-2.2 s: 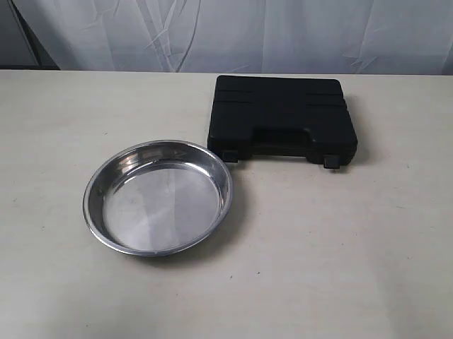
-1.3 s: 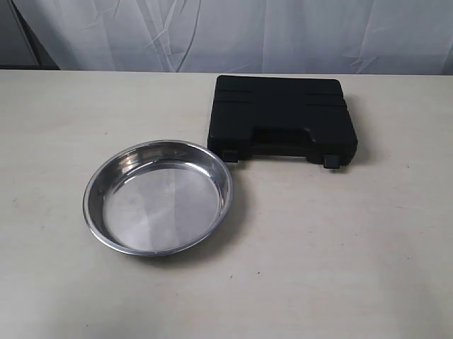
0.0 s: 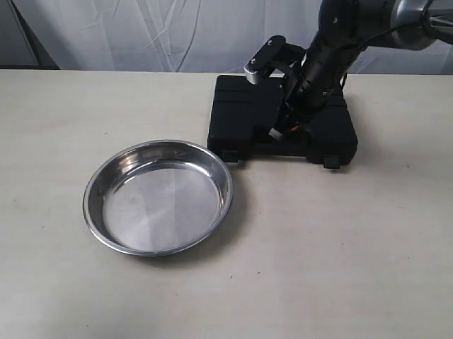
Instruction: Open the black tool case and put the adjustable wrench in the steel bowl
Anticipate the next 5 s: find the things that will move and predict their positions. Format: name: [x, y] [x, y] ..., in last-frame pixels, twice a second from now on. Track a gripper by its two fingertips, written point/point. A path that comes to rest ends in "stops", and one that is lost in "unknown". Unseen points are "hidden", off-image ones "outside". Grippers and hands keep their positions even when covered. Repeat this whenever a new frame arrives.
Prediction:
black tool case: [282, 120] [282, 120] [282, 122] [286, 130] [290, 136] [290, 136] [290, 136] [290, 136] [290, 137] [297, 138] [308, 140]
robot's right gripper: [285, 126]/[287, 123] [276, 147]/[291, 127] [278, 155]/[286, 143] [279, 143]/[286, 134] [304, 102]/[304, 102] [267, 174]/[284, 161] [271, 174]/[286, 162] [272, 164]/[286, 151] [275, 171]/[284, 163] [275, 152]/[284, 143] [300, 104]/[308, 95]

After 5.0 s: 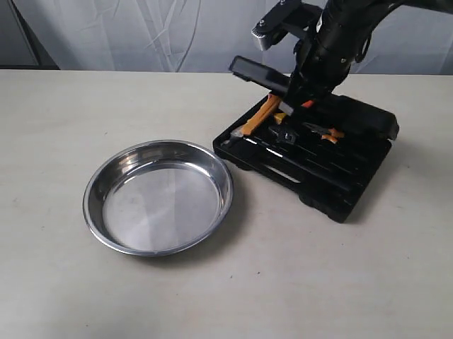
black tool case: [308, 140] [330, 128] [355, 117] [374, 113] [380, 121] [386, 130] stops
adjustable wrench with black handle: [312, 150] [323, 147] [341, 144] [356, 141] stops
robot's right gripper: [300, 104]/[308, 95] [339, 57]/[344, 49] [372, 28]/[379, 19] [424, 21]/outside [447, 4]/outside [381, 58]/[381, 58] [336, 120]/[337, 120] [395, 110]/[395, 110] [333, 109]/[335, 108] [333, 114]/[357, 107] [333, 122]/[357, 115]

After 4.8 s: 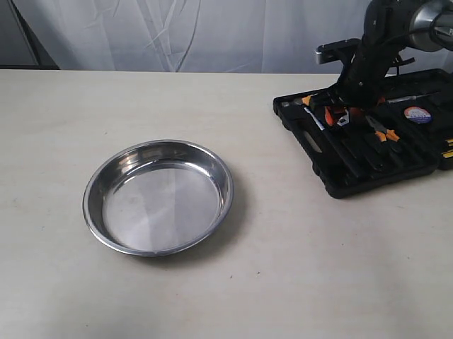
black tool case: [386, 130] [385, 130] [379, 131] [354, 135] [343, 136] [340, 136] stops
adjustable wrench with black handle: [357, 140] [356, 141] [350, 144] [325, 151] [314, 151] [310, 138] [283, 124] [233, 148] [178, 181] [168, 182] [164, 200]
round steel bowl: [158, 197] [158, 197] [158, 197] [158, 197] [158, 197] [158, 197] [158, 197] [154, 195] [149, 194] stops
robot's right gripper: [331, 122]/[356, 115] [334, 131]/[358, 124] [337, 141]/[349, 138] [304, 151]/[315, 148] [299, 147]/[310, 143] [295, 127]/[307, 124] [271, 119]/[282, 117] [194, 148]/[207, 142] [158, 178]/[170, 172] [127, 157]/[140, 150] [144, 194]/[156, 187]

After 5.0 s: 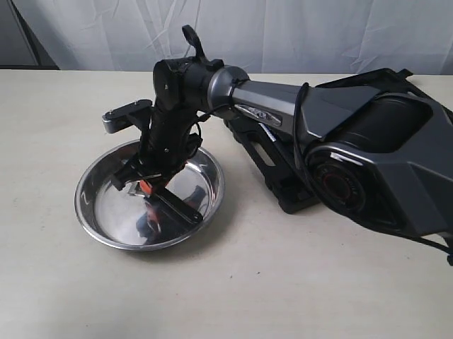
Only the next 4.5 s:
robot's right gripper: [144, 194]/[156, 187] [142, 190]/[156, 182] [165, 141]/[175, 135] [322, 105]/[322, 105] [343, 75]/[343, 75] outside outside outside stops

